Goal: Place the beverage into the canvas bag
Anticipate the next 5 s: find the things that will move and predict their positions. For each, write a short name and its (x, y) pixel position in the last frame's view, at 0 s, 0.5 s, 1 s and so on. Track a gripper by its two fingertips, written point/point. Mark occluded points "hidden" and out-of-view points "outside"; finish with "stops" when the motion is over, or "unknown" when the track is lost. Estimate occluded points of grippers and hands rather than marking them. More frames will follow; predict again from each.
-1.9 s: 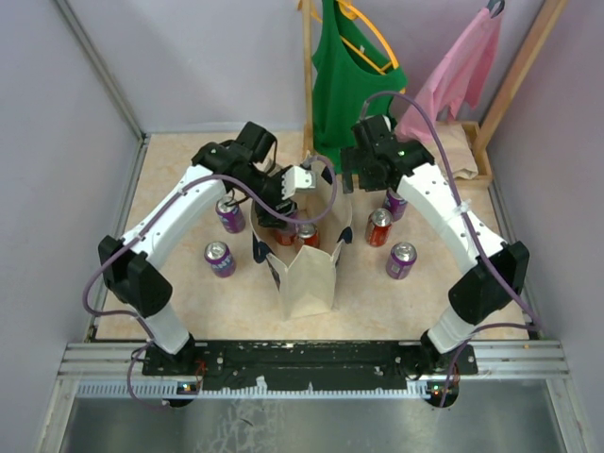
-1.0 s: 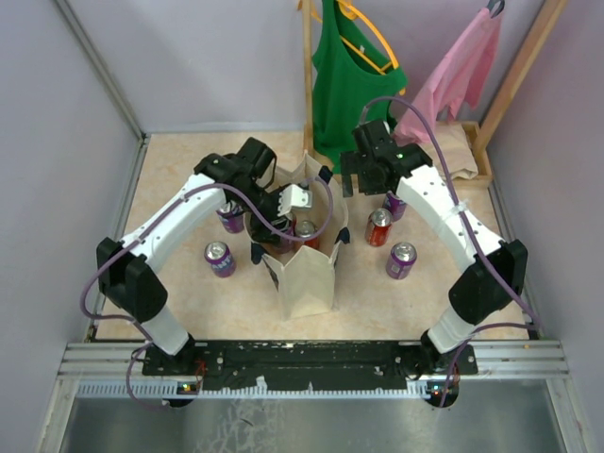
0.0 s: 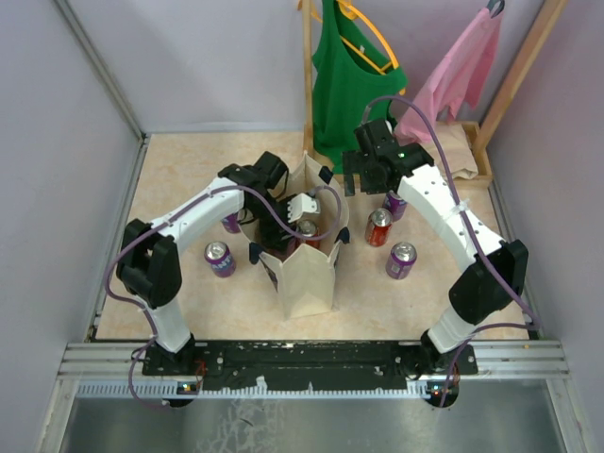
purple soda can: (287, 251) (288, 255) (290, 258) (290, 259) (292, 262) (295, 265) stops
robot's left gripper: (285, 232)/(286, 252) (285, 232)/(286, 252) (283, 225)/(286, 253) (285, 211)/(288, 241) (272, 157)/(289, 184) (212, 136)/(240, 146) (214, 148)/(240, 156) (212, 146)/(237, 155) (243, 151)/(255, 168) (248, 167)/(255, 179) (254, 180)/(260, 191)
robot's right gripper: (354, 191)/(389, 187) (354, 191)/(389, 187) (353, 191)/(388, 187) (352, 190)/(387, 186) (351, 189)/(386, 185) (384, 190)/(419, 193) (382, 194)/(414, 197) (381, 191)/(412, 195) (367, 142)/(404, 144) (310, 167)/(339, 153) (329, 200)/(357, 186)

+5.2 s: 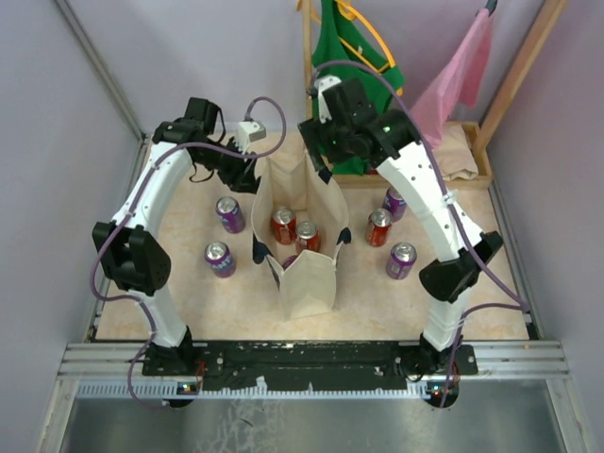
robot's left gripper: (251, 181)/(259, 191) (231, 160)/(242, 166) (237, 173)/(246, 179) (240, 178)/(249, 184) (242, 173)/(251, 179) (238, 156)/(248, 162) (235, 161)/(245, 166) (241, 161)/(250, 166) (245, 170)/(253, 175) stops
robot's right gripper: (315, 160)/(344, 146) (292, 179)/(312, 168) (281, 227)/(299, 219) (277, 255)/(303, 248) (298, 272)/(328, 265) (317, 183)/(350, 180) (320, 171)/(348, 167) (301, 191)/(325, 182) (286, 230)/(309, 221) (283, 254)/(307, 249) (283, 271)/(313, 265)

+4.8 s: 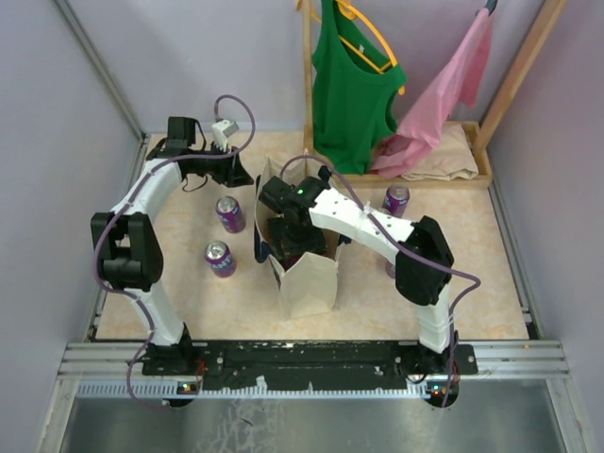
purple soda can: (295, 266) (295, 266) hidden hidden hidden hidden (299, 247) (308, 230) (314, 204) (344, 179) (422, 178)
robot's left gripper: (245, 176)/(253, 181) (245, 170)/(254, 176) (247, 173)/(255, 179) (251, 176)/(259, 181) (251, 175)/(259, 181) (251, 175)/(259, 180) (251, 169)/(259, 175) (251, 161)/(259, 167) (252, 156)/(260, 162) (254, 156)/(262, 162) (254, 148)/(262, 154)
robot's right gripper: (284, 266)/(310, 261) (281, 275)/(313, 268) (287, 281)/(320, 274) (291, 280)/(323, 272) (289, 273)/(309, 267) (294, 275)/(315, 269) (287, 246)/(310, 241) (297, 235)/(321, 231) (298, 189)/(322, 188) (317, 164)/(344, 166) (435, 155)/(463, 169)

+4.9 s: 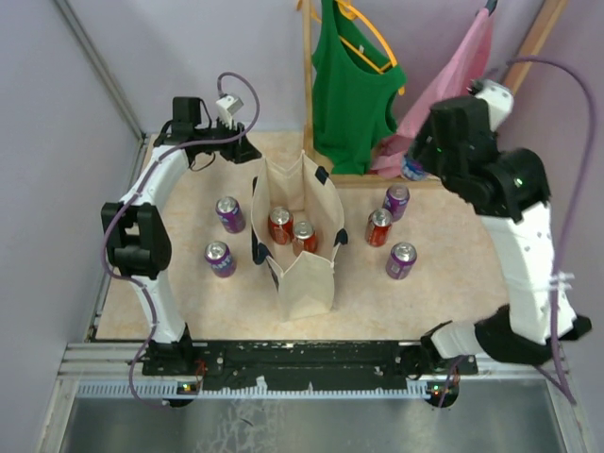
purple soda can: (418, 161) (435, 229) (433, 221) (429, 227) (426, 233) stops
robot's right gripper: (416, 145)/(443, 158) (432, 211)/(455, 223) (435, 200)/(455, 213) (425, 207)/(444, 219) (424, 218)/(442, 230) (413, 220)/(442, 236) (391, 165)/(425, 177) (356, 200)/(390, 204) (366, 216)/(398, 221) (368, 220)/(393, 225) (371, 223)/(392, 227)

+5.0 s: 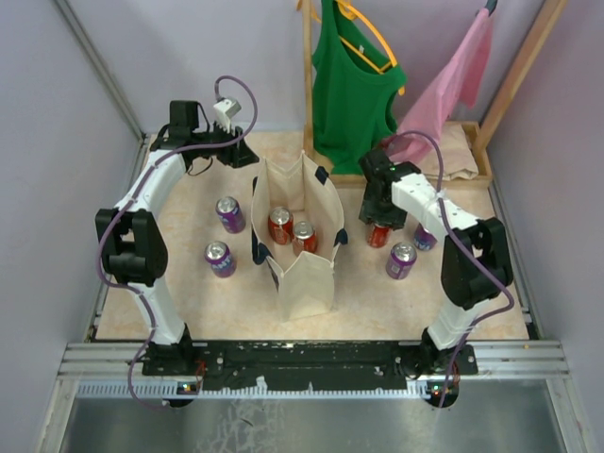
red cola can: (379, 229) (347, 154) (318, 192) (296, 219) (284, 230) (282, 235) (280, 240) stops
robot's left gripper: (250, 153)/(259, 159) (251, 154)/(260, 160) (251, 156)/(260, 162) (251, 157)/(260, 163) (252, 164)/(260, 170) stops
robot's right gripper: (371, 223)/(392, 227) (341, 149)/(366, 153) (286, 180)/(313, 175) (284, 216)/(307, 208) (274, 226)/(295, 218) (272, 232)/(293, 223) (271, 238)/(291, 228) (271, 241)/(290, 230) stops

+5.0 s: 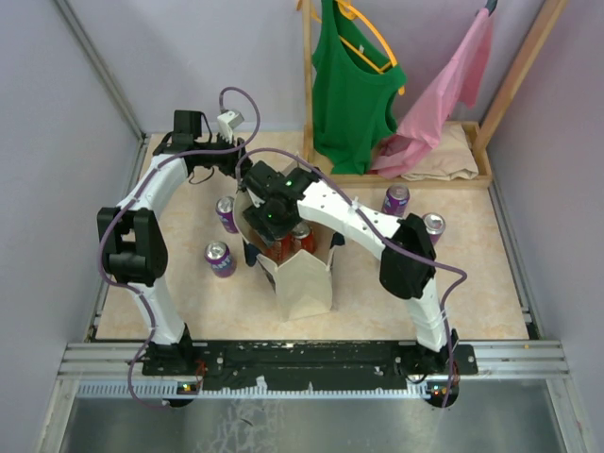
purple soda can: (230, 214) (230, 214) (230, 214) (230, 214) (230, 214) (230, 214) (230, 214) (230, 214) (230, 215) (226, 166) (226, 107)
robot's left gripper: (252, 166)/(261, 172) (253, 166)/(261, 172) (253, 166)/(261, 171) (253, 167)/(261, 172) (254, 167)/(262, 172) (247, 179)/(255, 187) (228, 192)/(242, 206) (224, 202)/(238, 215) (225, 205)/(237, 215) (216, 155)/(231, 165) (219, 93)/(236, 104)
robot's right gripper: (270, 245)/(286, 231) (277, 256)/(292, 240) (276, 256)/(290, 240) (266, 255)/(288, 231) (262, 239)/(285, 214) (270, 190)/(300, 170) (277, 152)/(313, 137) (289, 144)/(326, 133) (294, 152)/(330, 140) (320, 165)/(357, 157) (325, 191)/(362, 183)

